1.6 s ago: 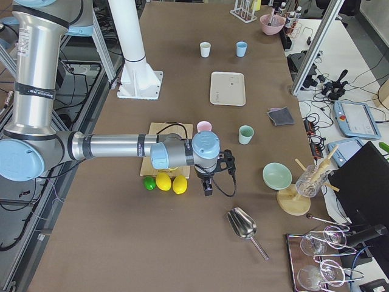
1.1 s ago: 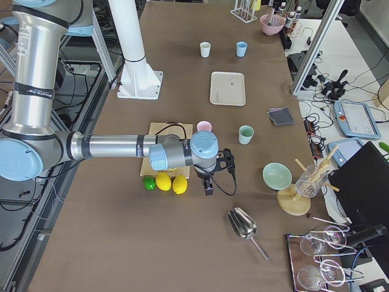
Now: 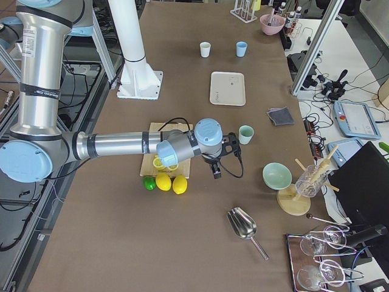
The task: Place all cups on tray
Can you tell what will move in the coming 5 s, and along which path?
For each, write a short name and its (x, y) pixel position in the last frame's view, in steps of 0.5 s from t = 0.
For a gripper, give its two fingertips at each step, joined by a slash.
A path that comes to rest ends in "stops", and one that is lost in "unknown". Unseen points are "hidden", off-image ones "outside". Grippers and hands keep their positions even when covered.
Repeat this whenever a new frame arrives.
pink cup: hidden hidden hidden (204, 130) (204, 130) (205, 125) (207, 119) (212, 110) (217, 100) (221, 93) (222, 94)
cream cup: (205, 49) (205, 49) (205, 49) (205, 49) (205, 49) (205, 50) (204, 50) hidden hidden hidden (225, 73)
robot's left gripper: outside (214, 7)/(214, 10) (211, 18)/(211, 21) (209, 25)/(210, 29) (206, 32)/(206, 36) (205, 36)/(205, 40) (204, 41)/(204, 41) (207, 45)/(207, 45) (217, 55)/(217, 56) (224, 63)/(224, 63) (230, 51)/(231, 57)
robot's right gripper: (210, 152)/(216, 171) (207, 124)/(211, 141) (204, 120)/(206, 134) (205, 124)/(208, 137) (204, 128)/(206, 137) (204, 132)/(204, 133) (206, 125)/(206, 126) (216, 105)/(216, 106) (220, 95)/(220, 95) (221, 93)/(222, 95) (231, 89)/(232, 101)

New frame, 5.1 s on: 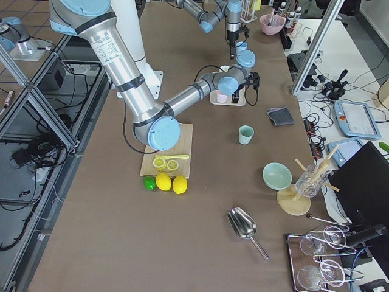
green cup: (246, 134) (246, 134) (246, 134) (246, 134) (246, 124) (247, 108) (246, 100) (241, 98) (236, 96) hidden hidden
robot's left gripper: (232, 47)/(232, 54) (240, 36)/(241, 42) (244, 33)/(244, 40) (245, 34)/(245, 41) (247, 33)/(247, 40) (246, 33)/(245, 40) (241, 41)/(240, 43) (245, 44)/(245, 44) (244, 55)/(244, 55) (238, 65)/(238, 65) (242, 56)/(242, 60)
robot's right gripper: (234, 91)/(234, 104) (246, 111)/(247, 125) (249, 128)/(250, 140) (244, 134)/(244, 145) (243, 134)/(243, 135) (247, 116)/(247, 116) (245, 97)/(245, 97) (238, 93)/(238, 93) (234, 93)/(234, 93) (239, 84)/(237, 93) (245, 91)/(244, 105)

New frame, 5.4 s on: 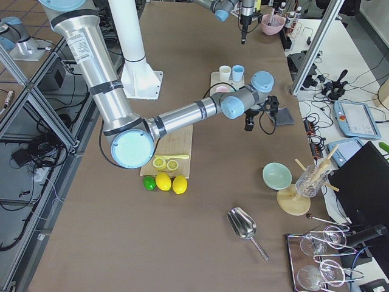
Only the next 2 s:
robot's left gripper: (243, 37)/(242, 43) (240, 10)/(237, 16) outside/(225, 3) outside/(223, 1) outside/(223, 1)
robot's right gripper: (246, 110)/(246, 125) (242, 143)/(244, 161) (233, 168)/(237, 189) (230, 173)/(234, 194) (229, 174)/(232, 195)

